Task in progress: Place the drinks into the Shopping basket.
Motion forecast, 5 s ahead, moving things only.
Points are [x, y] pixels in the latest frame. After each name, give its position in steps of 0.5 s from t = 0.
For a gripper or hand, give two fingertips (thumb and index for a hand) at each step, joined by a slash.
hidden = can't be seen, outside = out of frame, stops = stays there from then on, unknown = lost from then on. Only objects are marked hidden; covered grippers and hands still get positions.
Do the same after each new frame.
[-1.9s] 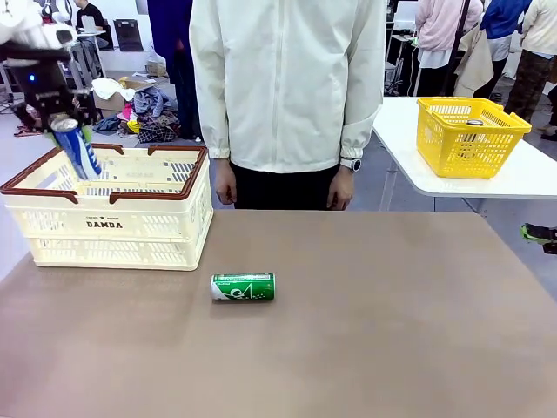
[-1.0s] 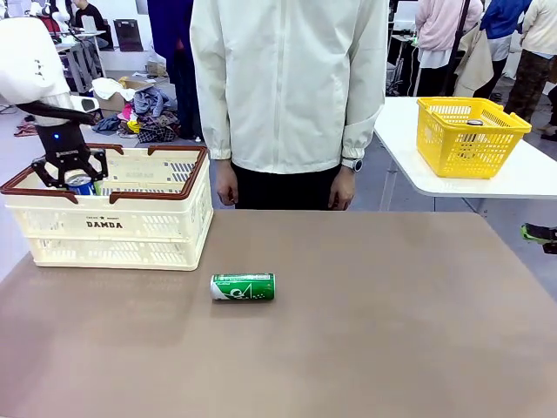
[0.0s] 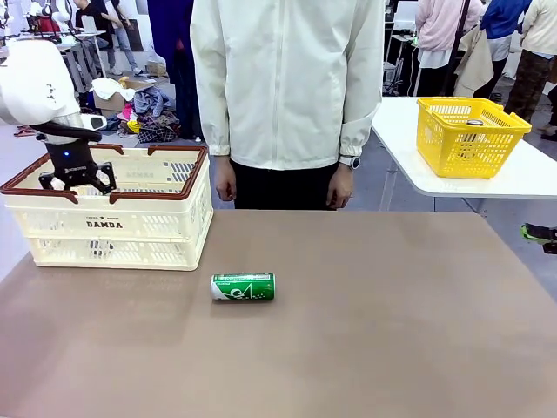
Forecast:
hand on the left: [234, 199]/[228, 201] [231, 188]/[225, 191] [231, 187]/[225, 190] [234, 191]/[229, 193] stops
hand on the right: [327, 204]/[334, 208] [327, 197]/[333, 200] [327, 194]/[333, 198] [330, 192]/[336, 195] [329, 193]/[335, 197] [329, 194]/[335, 198] [328, 195]/[334, 199] stops
robot's left gripper: [107, 210]/[76, 215] [97, 174]/[56, 184] [51, 88]/[15, 122] outside outside outside outside outside/[5, 181] [180, 228]/[173, 211] [219, 303]/[220, 264] [226, 288]/[225, 248]

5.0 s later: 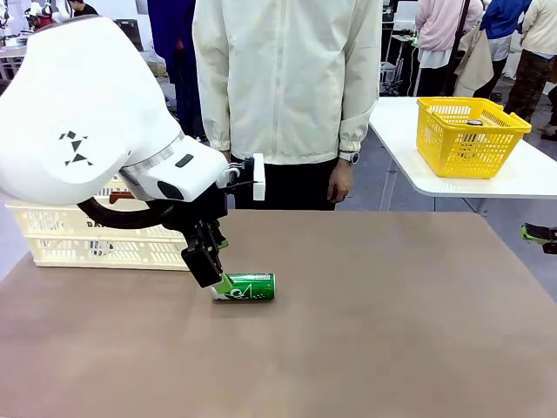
green soda can: [243, 286] [243, 286] [243, 286] [243, 286] [242, 285] [239, 280] [232, 243] [205, 215] [173, 192] [147, 177] [145, 192]
hand on the left: [234, 192]/[228, 194] outside outside outside outside outside outside outside outside [245, 207]/[238, 210] [254, 208]/[247, 211]
hand on the right: [328, 199]/[334, 202] [329, 200]/[335, 205] [329, 201]/[335, 205] [329, 201]/[335, 205] [330, 201]/[336, 206] [328, 203]/[335, 207] [330, 206]/[336, 209] [345, 189]/[353, 192] [364, 167]/[374, 169] [389, 147]/[401, 148] [437, 134]/[449, 132]
robot's left gripper: [226, 288]/[225, 248] [233, 298]/[242, 262] [239, 301]/[245, 270] [245, 311]/[249, 282] [250, 304]/[253, 283] [248, 302]/[249, 291] [246, 280]/[247, 269] [197, 165]/[201, 155] [149, 155]/[152, 147] [159, 203]/[162, 196] [151, 222]/[154, 215]

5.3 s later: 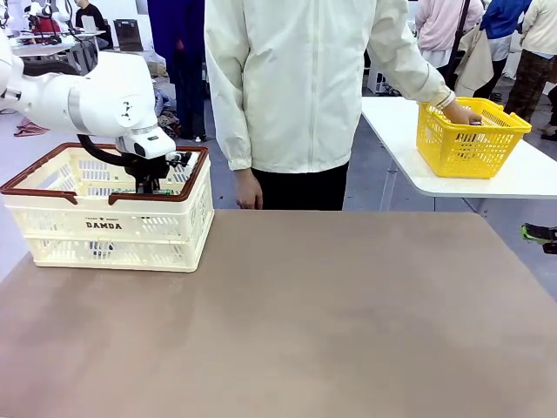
blue Pocari Sweat can: [101, 241] [101, 241] [101, 241] [101, 241] [101, 242] [102, 242] [106, 244] [111, 245] stops
green soda can: [144, 200] [147, 207] [151, 206] [153, 206] [154, 215] [155, 227] [155, 231] stops
blue Pocari Sweat can: [470, 139] [462, 139] [464, 128] [481, 98] [487, 102] [478, 138] [445, 194] [407, 249] [393, 272] [392, 274] [391, 277]
hand on the left: [259, 208]/[252, 212] [257, 208]/[248, 212] [247, 207]/[239, 210] [242, 206]/[235, 209] [239, 205]/[233, 208] [237, 204]/[231, 206] [236, 202]/[230, 204] [235, 197]/[229, 199] [235, 194]/[228, 196] stops
hand on the right: [466, 126]/[479, 123] [459, 126]/[473, 123] [461, 123]/[474, 115] [476, 95]/[491, 82] [480, 95]/[501, 87] [468, 128]/[498, 130] [433, 180]/[464, 190] [395, 234]/[423, 250] [383, 254]/[412, 271] [386, 248]/[416, 268] [390, 242]/[420, 265]
robot's left gripper: [152, 224]/[155, 216] [154, 225]/[158, 217] [160, 223]/[164, 215] [161, 224]/[166, 216] [155, 222]/[164, 205] [140, 204]/[150, 183] [116, 179]/[131, 154] [88, 238]/[110, 208] [34, 242]/[62, 233] stops

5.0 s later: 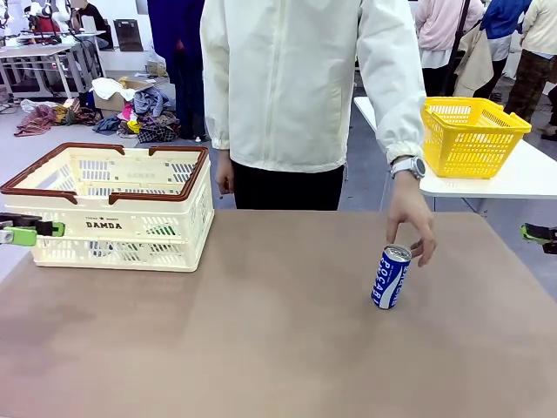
hand on the left: [232, 192]/[226, 194] [236, 193]/[230, 196] [250, 197]/[244, 199] [255, 196]/[249, 199] [256, 201]/[250, 204] [256, 202]/[250, 206] [247, 192]/[242, 196] [239, 191]/[233, 194] [238, 193]/[231, 196] stops
hand on the right: [390, 242]/[420, 265] [396, 187]/[415, 199] [372, 190]/[378, 192] [350, 200]/[356, 205] [352, 205]/[360, 209] [354, 206]/[362, 210] [348, 199]/[353, 204] [335, 199]/[340, 203] stops
robot's right gripper: [523, 230]/outside [523, 230]/outside [523, 230]/outside [468, 209]/[482, 170] [408, 212]/[377, 194] [425, 217]/[388, 211] [424, 248]/[381, 249] [424, 267]/[381, 269] [412, 263]/[371, 264] [405, 275]/[379, 275] [405, 272]/[379, 272]

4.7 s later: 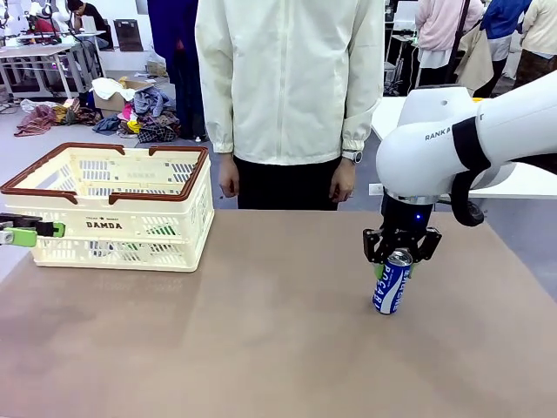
blue Pocari Sweat can: [393, 282] [396, 266] [344, 224] [265, 250] [267, 259] [269, 269] stops
hand on the left: [237, 194]/[231, 197] [238, 198]/[231, 201] [236, 203]/[230, 206] stops
hand on the right: [330, 197]/[336, 201] [332, 200]/[339, 205] [332, 204]/[338, 209] stops
robot's left gripper: [39, 241]/[65, 231] [39, 241]/[65, 231] [39, 241]/[65, 231] [39, 241]/[65, 231] [39, 241]/[65, 231] [39, 241]/[65, 231] [39, 241]/[65, 231] [38, 241]/[65, 231] [38, 241]/[65, 231] [38, 241]/[65, 231] [156, 176]/[153, 178]
robot's right gripper: [405, 277]/[379, 277] [409, 259]/[383, 258] [354, 208]/[330, 209] [272, 244]/[252, 253] [274, 258]/[257, 269] [284, 245]/[258, 263] [337, 198]/[303, 194] [535, 229]/[521, 181] outside outside outside

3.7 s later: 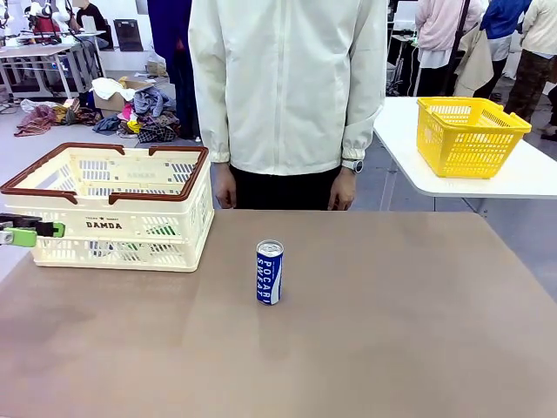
robot's left gripper: [38, 241]/[65, 231] [38, 241]/[65, 231] [53, 233]/[76, 225] [230, 168]/[206, 172] [263, 180]/[228, 179] [263, 180]/[228, 179] [264, 197]/[224, 195] [284, 243]/[239, 246] [292, 249]/[250, 250] [295, 260]/[254, 260] [290, 271]/[249, 269]

